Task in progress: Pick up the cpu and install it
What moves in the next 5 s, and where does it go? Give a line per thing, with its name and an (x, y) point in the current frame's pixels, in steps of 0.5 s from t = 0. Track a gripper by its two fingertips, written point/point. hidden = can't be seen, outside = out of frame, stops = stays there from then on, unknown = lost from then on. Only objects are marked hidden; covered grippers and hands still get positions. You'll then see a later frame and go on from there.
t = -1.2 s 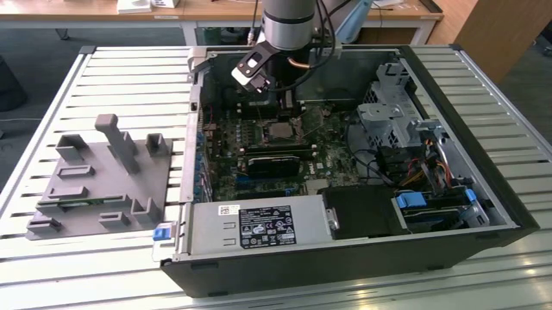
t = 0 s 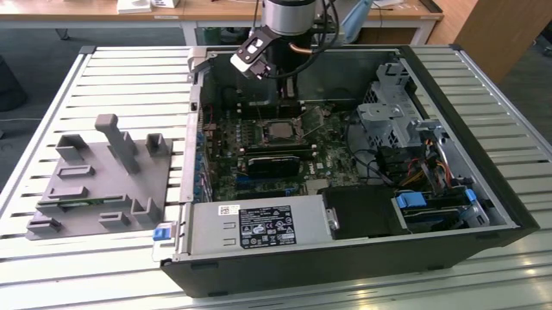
gripper: (283, 118)/(283, 118) (284, 117)/(284, 117) (284, 120)/(284, 120) (286, 121)/(286, 120) (288, 120)/(288, 120) (289, 116)/(289, 116) (290, 116)/(290, 116) (293, 116)/(293, 116) stops

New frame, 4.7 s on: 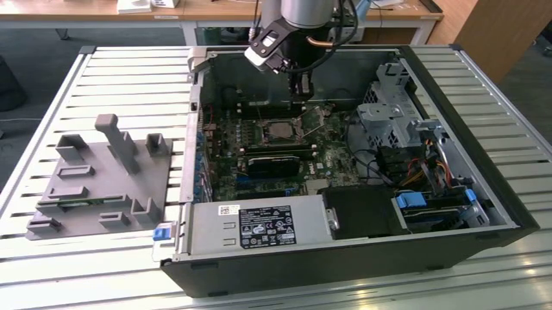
gripper: (295, 116)/(295, 116) (296, 116)/(295, 116) (298, 116)/(298, 116) (304, 116)/(304, 116) (307, 116)/(307, 116) (308, 117)/(308, 116) (311, 117)/(311, 117) (314, 117)/(314, 117) (318, 117)/(318, 117) (322, 117)/(322, 117) (325, 117)/(324, 116)

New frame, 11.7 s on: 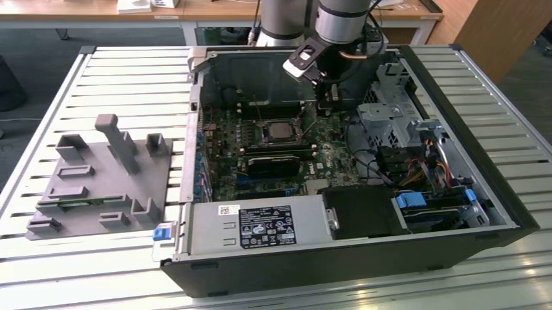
gripper: (318, 120)/(318, 120) (317, 120)/(317, 120) (317, 120)/(317, 120) (317, 119)/(317, 119) (317, 119)/(317, 118) (315, 119)/(315, 118) (311, 119)/(311, 119) (310, 119)/(310, 119) (308, 120)/(308, 120) (305, 121)/(305, 121) (302, 121)/(301, 121)

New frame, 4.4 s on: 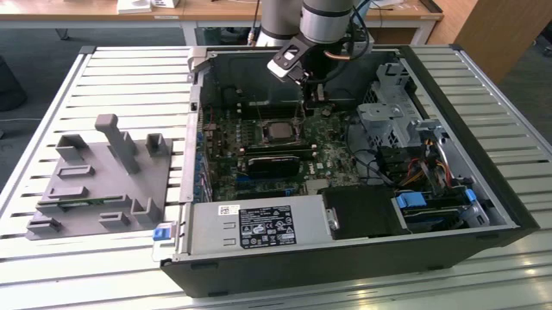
metal CPU socket lever: (303, 122) (300, 122) (297, 122) (294, 123) (291, 124) (290, 125) (287, 127) (284, 130) (283, 133) stops
gripper: (306, 121)/(306, 120) (302, 121)/(302, 121) (298, 122)/(298, 122) (293, 124)/(293, 123) (291, 124)/(291, 124) (289, 127)/(289, 127) (285, 128)/(285, 128) (278, 130)/(278, 129) (275, 131)/(275, 131) stops

